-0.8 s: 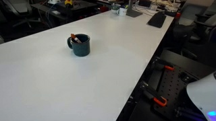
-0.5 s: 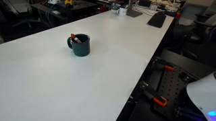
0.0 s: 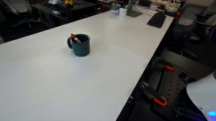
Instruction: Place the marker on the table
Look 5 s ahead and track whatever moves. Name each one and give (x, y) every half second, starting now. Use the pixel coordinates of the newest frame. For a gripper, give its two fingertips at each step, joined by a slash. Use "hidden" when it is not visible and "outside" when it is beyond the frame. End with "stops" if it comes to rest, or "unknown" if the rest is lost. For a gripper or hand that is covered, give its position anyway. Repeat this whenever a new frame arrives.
brown and white marker: (79, 42) (79, 42) (79, 42) (79, 42) (79, 42) (79, 42) (80, 42) (80, 42) (81, 42) (84, 43) (86, 42)
dark teal mug: (80, 45) (80, 45) (80, 45) (80, 45) (80, 45) (80, 45) (80, 45) (81, 45) (81, 44) (85, 45) (88, 46)
gripper: outside outside outside/(59, 1) outside/(60, 0) (74, 11)/(59, 17) (77, 20)/(64, 27) (81, 24)/(69, 30) (80, 34)/(71, 39) (79, 35)/(73, 41) (81, 40)/(80, 42) (83, 40)/(82, 42)

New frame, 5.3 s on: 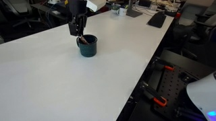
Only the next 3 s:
brown and white marker: (85, 41) (69, 18) (84, 4) (98, 13) (105, 30) (109, 34) (111, 38)
gripper: (81, 36)/(79, 38) (66, 12)/(63, 14) outside (99, 14)/(96, 15) (104, 28)/(101, 29) (109, 32)/(107, 33) (110, 35)/(107, 37)

